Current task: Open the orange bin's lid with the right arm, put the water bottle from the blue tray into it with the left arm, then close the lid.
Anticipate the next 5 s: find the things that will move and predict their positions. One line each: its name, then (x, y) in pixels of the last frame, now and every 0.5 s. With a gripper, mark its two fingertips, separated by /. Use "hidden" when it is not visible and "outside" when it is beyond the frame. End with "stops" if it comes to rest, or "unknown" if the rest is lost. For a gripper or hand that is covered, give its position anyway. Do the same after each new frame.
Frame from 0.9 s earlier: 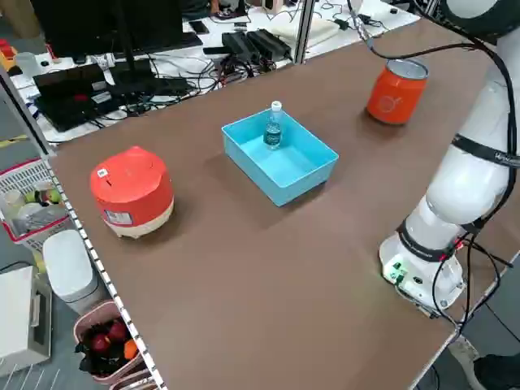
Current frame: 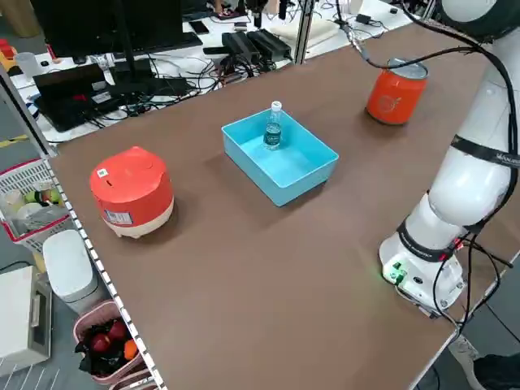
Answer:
clear water bottle: (273, 126) (273, 126) (273, 126) (273, 126) (272, 123) (271, 115) (291, 95) (324, 66) (359, 47) (394, 43) hidden
orange bin's round metal lid: (407, 68) (407, 68) (407, 68) (407, 68) (407, 68) (406, 68) (409, 65) (413, 60) (416, 57) stops
left gripper: (258, 26)/(282, 19) (263, 68)/(285, 59) (269, 110)/(288, 99) (270, 116)/(286, 106) (270, 115)/(283, 107) (270, 102)/(280, 97) (291, 79)/(299, 74) (325, 48)/(332, 44) (360, 28)/(366, 24) (395, 24)/(402, 20) (405, 30)/(416, 23)
right gripper: outside outside outside outside (403, 58)/(407, 58) (399, 63)/(403, 64) (402, 58)/(406, 58) (410, 44)/(414, 45) (415, 36)/(419, 37) outside outside

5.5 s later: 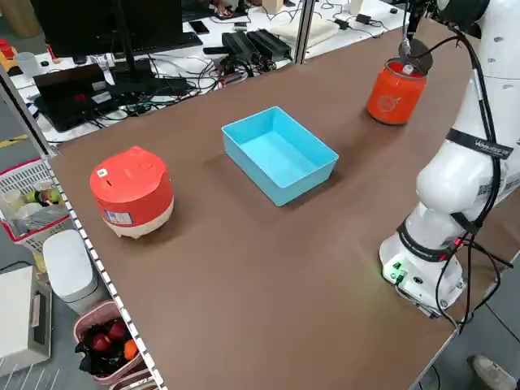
orange bin's round metal lid: (416, 57) (416, 57) (416, 57) (414, 59) (409, 65) (408, 66) stops
left gripper: (409, 39)/(424, 28) (363, 35)/(378, 25) (317, 31)/(331, 22) (285, 27)/(303, 18) (278, 23)/(302, 16) (281, 22)/(305, 15) (284, 21)/(308, 14) (284, 20)/(308, 13) stops

